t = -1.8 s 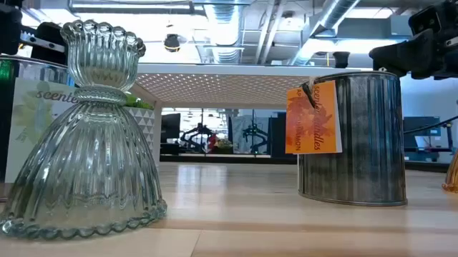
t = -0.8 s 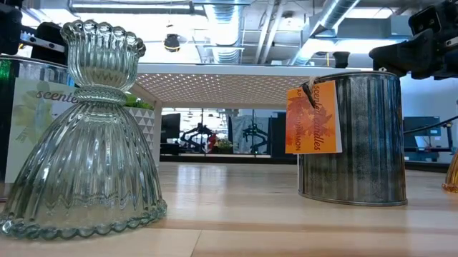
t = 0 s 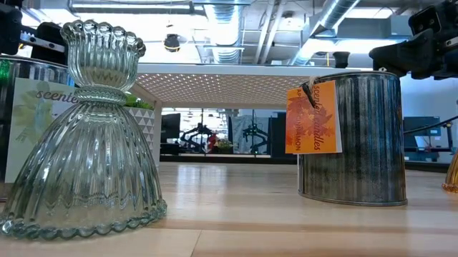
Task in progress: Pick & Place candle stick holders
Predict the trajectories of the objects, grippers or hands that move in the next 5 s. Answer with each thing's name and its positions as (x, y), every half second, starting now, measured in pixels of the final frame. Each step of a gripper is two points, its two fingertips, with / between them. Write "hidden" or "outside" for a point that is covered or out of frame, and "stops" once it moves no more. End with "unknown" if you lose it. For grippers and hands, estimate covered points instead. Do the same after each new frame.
robot's left gripper: outside outside outside outside outside outside (97, 59)/(97, 58) (124, 75)/(124, 75) (132, 83)/(132, 83) stops
robot's right gripper: (369, 55)/(369, 55) (369, 55)/(369, 55) (369, 55)/(369, 55) (369, 55)/(369, 55) (369, 55)/(369, 55) (369, 55)/(369, 55) (360, 61)/(360, 61) (360, 63)/(360, 63) (352, 70)/(352, 70) (350, 74)/(350, 74) (350, 75)/(350, 75)

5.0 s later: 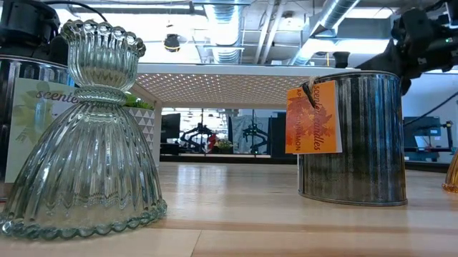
black metal candlestick holder: (341, 112) (341, 112) (341, 112) (341, 112) (341, 112) (342, 112) (341, 100) (336, 54) (315, 36) (285, 36) (260, 37)
robot's right gripper: (350, 75)/(350, 75) (356, 74)/(356, 74) (355, 74)/(355, 75) (341, 82)/(348, 91) (332, 90)/(340, 96) (336, 93)/(336, 93) (330, 77)/(330, 77) (328, 29)/(328, 29) outside (279, 8)/(279, 8) (253, 6)/(253, 6)

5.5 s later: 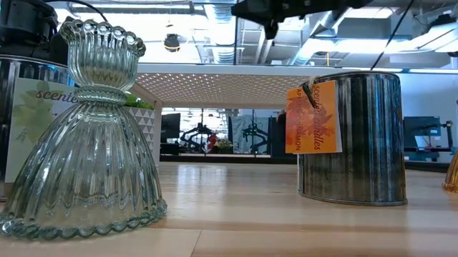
black metal candlestick holder: (235, 38) (251, 42) (270, 46) (284, 50) (288, 50) (288, 47) (288, 46) (287, 46) (286, 46) (274, 39) (244, 33)
robot's left gripper: (133, 77)/(133, 77) (134, 76)/(133, 76) (134, 76)/(133, 76) (134, 76)/(134, 76) (134, 76)/(134, 76) (134, 76)/(134, 76) (134, 76)/(134, 76) (134, 76)/(134, 76) (137, 62)/(137, 62) (184, 63)/(184, 63) (218, 46)/(218, 43)
robot's right gripper: (231, 11)/(231, 11) (242, 14)/(242, 14) (265, 23)/(265, 23) (282, 25)/(282, 25) (282, 26)/(282, 27) (282, 25)/(282, 28) (284, 17)/(284, 27) (283, 21)/(283, 25) (283, 20)/(283, 21) (271, 8)/(271, 8) (238, 7)/(238, 7)

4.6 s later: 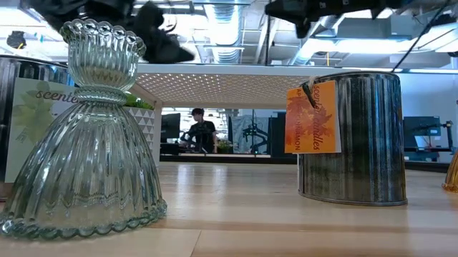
black metal candlestick holder: (268, 37) (239, 32) (224, 23) (223, 20) (224, 22) (224, 22) (224, 24) (205, 33) (186, 43) (182, 49) (185, 46)
robot's left gripper: (196, 57)/(196, 57) (219, 47)/(219, 42) (224, 37)/(225, 30) (231, 43)/(231, 38) (229, 38)/(230, 35) (230, 37)/(230, 36) (229, 37)/(230, 36) (211, 36)/(211, 36) (185, 47)/(185, 47) (188, 53)/(188, 53) (191, 59)/(192, 57)
robot's right gripper: (263, 7)/(263, 7) (232, 8)/(232, 8) outside outside outside outside outside outside outside outside/(298, 0) (301, 1)/(300, 4)

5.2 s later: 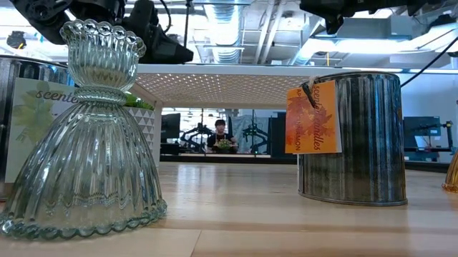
robot's left gripper: (191, 59)/(192, 56) (191, 59)/(192, 54) (192, 55)/(191, 47) (192, 54)/(191, 47) (192, 54)/(192, 46) (192, 56)/(192, 46) (173, 44)/(170, 34) (143, 28)/(132, 15) (128, 3)/outside outside outside
robot's right gripper: (301, 1)/(300, 4) (301, 2)/(300, 5) (302, 5)/(301, 8) (302, 5)/(301, 9) (302, 5)/(301, 8) (302, 7)/(301, 11) (304, 14)/(303, 17) (304, 14)/(303, 17) (305, 9)/(304, 12) (305, 9)/(304, 13) (296, 8)/(295, 12)

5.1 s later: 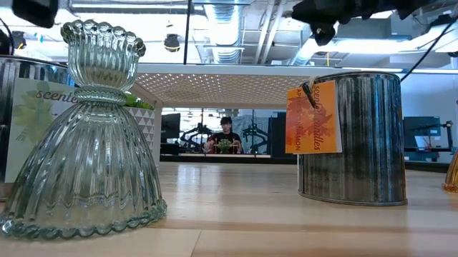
black metal candlestick holder: hidden hidden hidden hidden hidden hidden hidden hidden (104, 4) (135, 13) (177, 25)
robot's left gripper: outside outside outside outside outside outside outside outside outside outside (198, 19)/(198, 19)
robot's right gripper: (292, 11)/(290, 15) (287, 6)/(285, 10) (289, 2)/(287, 6) (289, 2)/(287, 6) (289, 1)/(287, 6) (289, 2)/(287, 6) (289, 2)/(288, 7) (290, 4)/(288, 9) (290, 8)/(288, 12) (295, 20)/(293, 23) (298, 35)/(296, 38)

